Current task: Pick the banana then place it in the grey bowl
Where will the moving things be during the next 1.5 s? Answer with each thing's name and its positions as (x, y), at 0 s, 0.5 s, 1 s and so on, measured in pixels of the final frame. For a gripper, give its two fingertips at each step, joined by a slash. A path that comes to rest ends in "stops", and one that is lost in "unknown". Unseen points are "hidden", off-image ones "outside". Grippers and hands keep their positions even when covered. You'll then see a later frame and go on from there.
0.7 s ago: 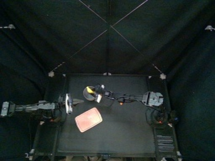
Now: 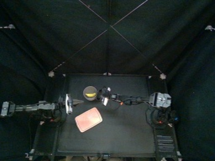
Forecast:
right gripper: (95, 98)/(98, 90) (108, 108)/(109, 101) stops

